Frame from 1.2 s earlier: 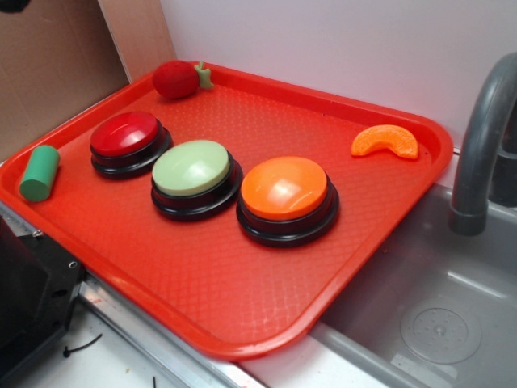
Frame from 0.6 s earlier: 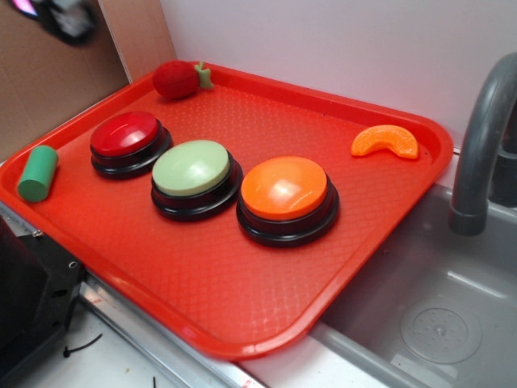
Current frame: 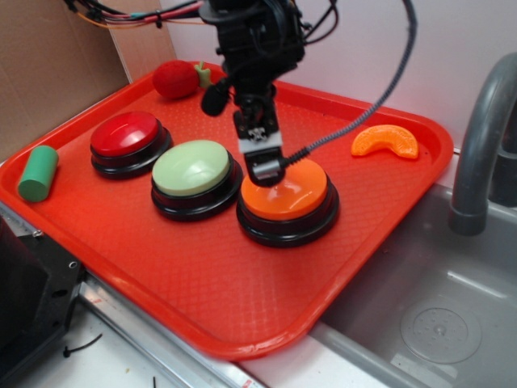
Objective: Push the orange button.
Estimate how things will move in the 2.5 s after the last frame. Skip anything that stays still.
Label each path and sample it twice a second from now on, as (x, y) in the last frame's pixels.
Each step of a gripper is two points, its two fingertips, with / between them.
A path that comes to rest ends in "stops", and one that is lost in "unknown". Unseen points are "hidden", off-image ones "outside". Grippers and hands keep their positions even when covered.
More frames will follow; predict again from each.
robot's right gripper: (261, 130)/(269, 176) (276, 157)/(286, 204) (272, 164)/(283, 211) (253, 131)/(268, 176) (245, 109)/(262, 152) (241, 101)/(260, 145)

